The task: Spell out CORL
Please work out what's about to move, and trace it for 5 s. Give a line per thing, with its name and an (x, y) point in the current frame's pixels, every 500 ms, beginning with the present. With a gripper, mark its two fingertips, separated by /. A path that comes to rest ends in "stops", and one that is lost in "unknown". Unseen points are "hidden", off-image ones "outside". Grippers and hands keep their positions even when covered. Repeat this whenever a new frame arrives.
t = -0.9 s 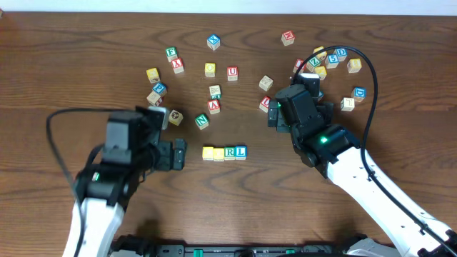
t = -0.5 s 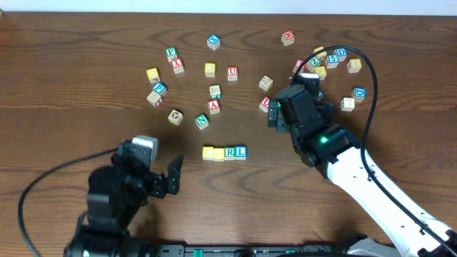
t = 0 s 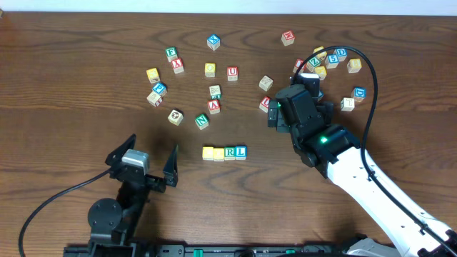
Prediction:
robot's left gripper: (137, 135)/(176, 146) (129, 137)/(169, 146) (130, 145)/(167, 151) stops
robot's right gripper: (277, 102)/(315, 105) (277, 102)/(315, 105) (277, 102)/(315, 105) (277, 102)/(315, 105) (277, 102)/(315, 105) (277, 102)/(315, 105) (291, 73)/(333, 75) (334, 112)/(375, 114) (341, 130)/(380, 135) (334, 143)/(371, 147) (330, 145)/(368, 146)

